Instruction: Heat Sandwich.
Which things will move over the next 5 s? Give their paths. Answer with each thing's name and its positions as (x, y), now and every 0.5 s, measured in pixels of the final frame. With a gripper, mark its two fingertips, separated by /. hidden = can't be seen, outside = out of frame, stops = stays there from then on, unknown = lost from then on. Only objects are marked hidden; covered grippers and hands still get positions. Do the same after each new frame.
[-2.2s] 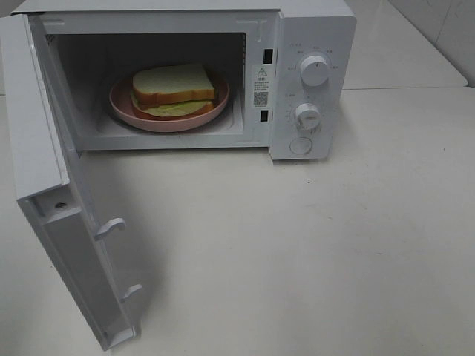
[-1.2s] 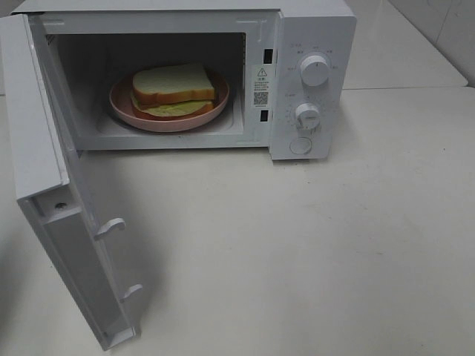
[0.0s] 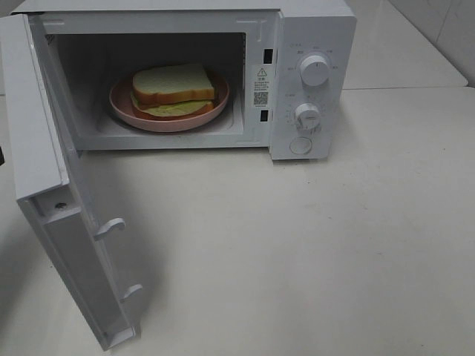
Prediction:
white microwave door: (62, 175) (86, 163) (130, 132) (152, 102) (154, 91) stops
left gripper: outside (24, 110)/(30, 115) (66, 95)/(74, 99) (118, 82)/(126, 86) (166, 74)/(174, 78) (210, 70)/(218, 74) (224, 70)/(231, 73) (210, 72)/(218, 75) (211, 122)/(220, 126) (206, 165)/(215, 172) (105, 215)/(104, 226)

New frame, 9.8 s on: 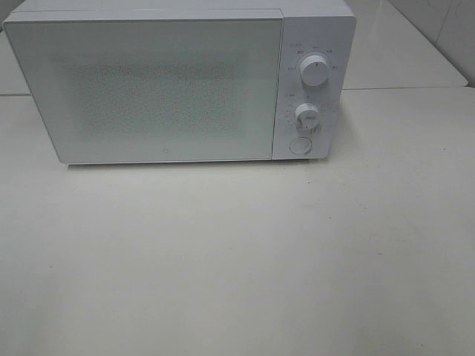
right gripper: outside outside outside (450, 95)/(460, 85) (428, 102)/(446, 97) (371, 125)/(397, 126) (326, 124)/(355, 125) (300, 122)/(333, 121) (288, 116)/(324, 116) (286, 116)/(324, 116) (295, 117)/(318, 116)

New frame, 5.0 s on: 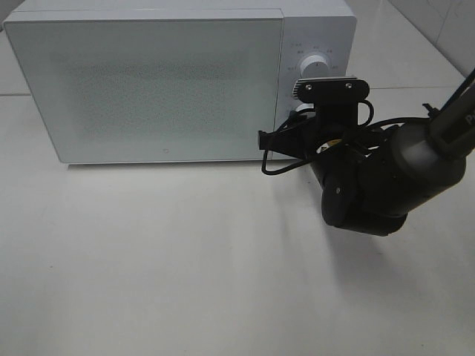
right gripper: (295, 117)/(318, 116) (295, 117)/(318, 116) (296, 113)/(318, 120) (299, 109)/(316, 124) (303, 106)/(311, 127) (308, 105)/(307, 128) (310, 105)/(304, 128) (311, 101)/(305, 132) (311, 97)/(305, 135) (312, 93)/(305, 138) (299, 129)/(305, 144)

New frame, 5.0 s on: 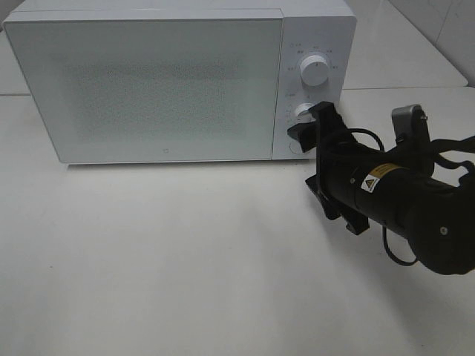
right gripper: (298, 131)/(305, 145) (273, 178)/(291, 189) (287, 240)/(306, 239) (330, 261)/(346, 264) (357, 239)/(370, 252) outside outside outside outside outside outside

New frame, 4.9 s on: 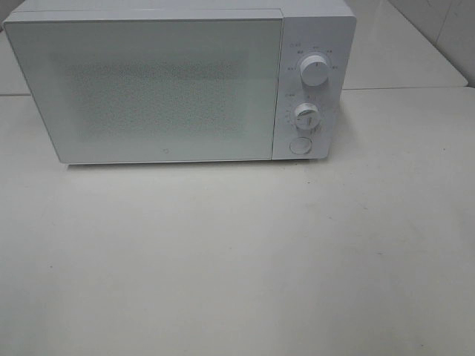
right gripper: outside outside (465, 59)/(471, 46) (430, 81)/(437, 70) (373, 108)/(380, 100) (334, 118)/(342, 113) (305, 121)/(315, 120) (290, 121)/(305, 122) (283, 119)/(306, 120) (283, 120)/(308, 123) (291, 128)/(309, 136)

